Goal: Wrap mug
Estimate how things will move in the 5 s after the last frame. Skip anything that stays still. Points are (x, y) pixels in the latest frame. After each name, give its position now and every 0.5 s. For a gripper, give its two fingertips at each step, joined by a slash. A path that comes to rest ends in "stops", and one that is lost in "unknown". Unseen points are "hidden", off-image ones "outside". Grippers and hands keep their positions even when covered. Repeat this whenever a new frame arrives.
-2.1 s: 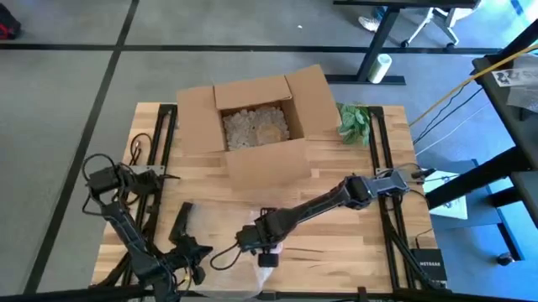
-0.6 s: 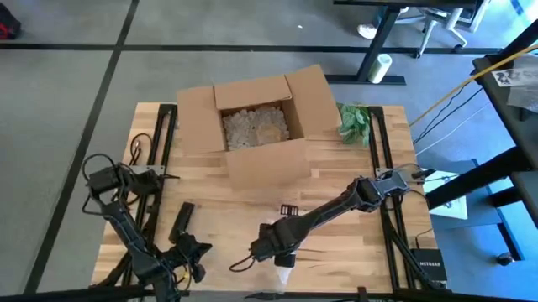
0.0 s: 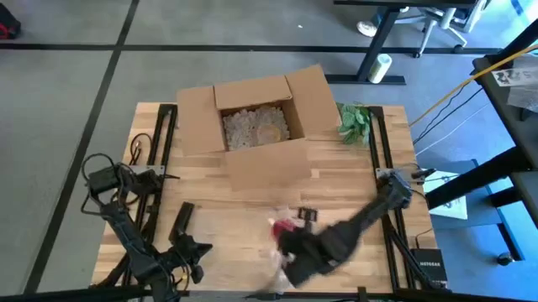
left gripper: (213, 244)/(213, 247) (221, 253)/(221, 255) (231, 250)/(231, 253) (223, 218)/(222, 220) (222, 211)/(221, 215) (215, 212)/(213, 216) (207, 214)/(205, 218) (215, 215)/(213, 218) (223, 215)/(222, 218) (215, 209)/(215, 212) (203, 203)/(203, 208)
right gripper: (284, 239)/(282, 252) (299, 269)/(298, 276) (306, 282)/(306, 284) (316, 252)/(316, 255) (312, 244)/(313, 246) (311, 245)/(312, 247) stops

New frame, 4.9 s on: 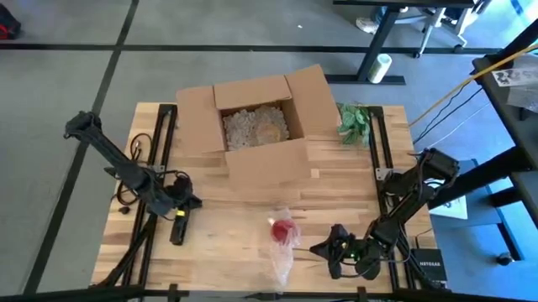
bubble wrap sheet: (242, 248) (244, 249) (247, 251) (255, 253) (259, 255) (265, 254) (275, 256) (281, 259) (281, 259) (280, 259) (284, 255)
left gripper: (202, 201)/(202, 206) (207, 214)/(207, 219) (217, 225)/(216, 230) (242, 225)/(241, 229) (256, 224)/(255, 226) (269, 220)/(268, 222) (290, 218)/(289, 220) (302, 217)/(301, 221) (299, 217)/(298, 224) (297, 217)/(296, 227) (259, 217)/(260, 227)
right gripper: (308, 248)/(309, 251) (308, 247)/(309, 250) (308, 246)/(308, 249) (308, 245)/(308, 247) (293, 242)/(293, 245) (281, 241)/(281, 243) (291, 239)/(292, 241) (302, 235)/(303, 238) (301, 233)/(302, 235) (299, 230)/(300, 232) (272, 225)/(262, 238)

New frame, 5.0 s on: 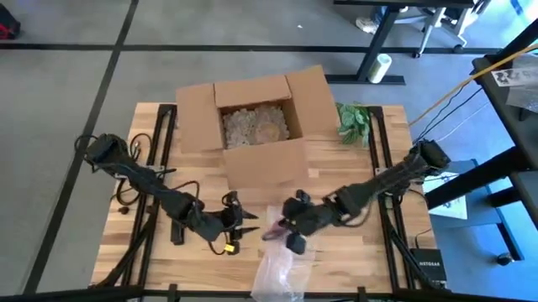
red mug: (284, 231) hidden hidden hidden hidden hidden hidden hidden (276, 223) hidden hidden
bubble wrap sheet: (284, 255) (287, 254) (290, 253) (282, 250) (270, 246) (268, 242) (269, 237) (270, 233) (271, 228) (269, 231) (266, 230)
left gripper: (259, 217)/(260, 227) (245, 216)/(246, 226) (238, 228)/(240, 237) (254, 239)/(253, 249) (242, 242)/(241, 252) (242, 242)/(241, 257) (247, 237)/(247, 251) (253, 229)/(255, 242) (258, 222)/(262, 232) (247, 240)/(249, 251) (235, 250)/(236, 258)
right gripper: (272, 225)/(262, 238) (274, 218)/(269, 235) (276, 223)/(272, 237) (273, 224)/(267, 235) (272, 223)/(268, 233) (271, 222)/(268, 231) (271, 221)/(268, 230) (271, 221)/(268, 229) (271, 221)/(267, 227) (271, 221)/(266, 231) (267, 218)/(261, 232)

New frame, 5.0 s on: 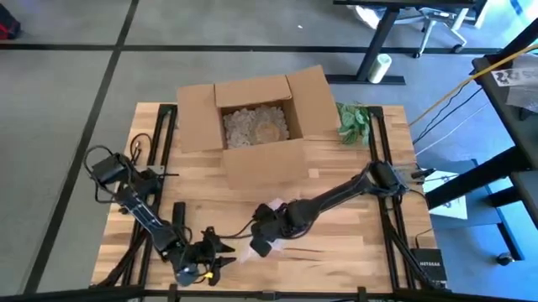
left gripper: (235, 250)/(236, 258) (245, 232)/(248, 242) (250, 226)/(252, 239) (251, 225)/(253, 238) (250, 226)/(252, 239) (240, 240)/(243, 249) (243, 239)/(246, 250) (246, 239)/(249, 250) (249, 238)/(252, 251) stops
right gripper: (267, 218)/(261, 232) (264, 215)/(260, 228) (264, 216)/(260, 230) (256, 218)/(250, 233) (254, 221)/(250, 237) (263, 221)/(257, 237) (261, 221)/(256, 237) (259, 221)/(255, 237) (257, 220)/(253, 237) (263, 223)/(258, 238) (264, 226)/(258, 240)

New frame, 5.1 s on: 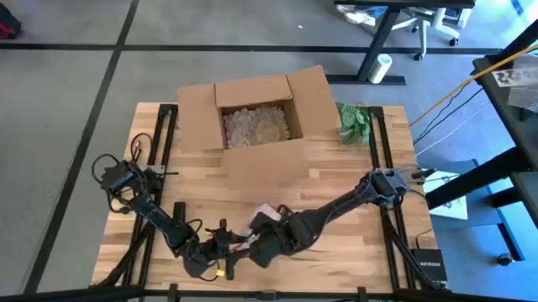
left gripper: (249, 237)/(255, 249) (247, 236)/(252, 247) (237, 250)/(240, 260) (243, 240)/(246, 252) (249, 232)/(251, 246) (252, 233)/(256, 244) (254, 233)/(256, 244) (251, 231)/(254, 243) (245, 237)/(249, 249) (240, 248)/(242, 258) (243, 239)/(248, 251)

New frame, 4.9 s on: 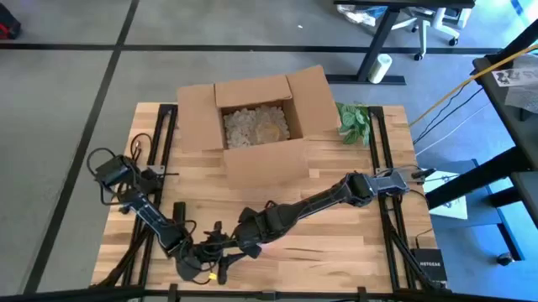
left gripper: (242, 241)/(247, 253) (248, 233)/(250, 245) (246, 233)/(250, 245) (245, 233)/(249, 244) (245, 231)/(249, 243) (247, 228)/(250, 241) (242, 237)/(245, 247) (221, 245)/(223, 255) (217, 243)/(219, 253) stops
right gripper: (252, 224)/(248, 238) (254, 221)/(250, 237) (253, 221)/(249, 237) (253, 221)/(248, 236) (253, 220)/(249, 235) (254, 219)/(249, 235) (252, 220)/(247, 235) (251, 216)/(247, 231) (254, 214)/(250, 230) (257, 214)/(253, 230) (260, 215)/(255, 230)

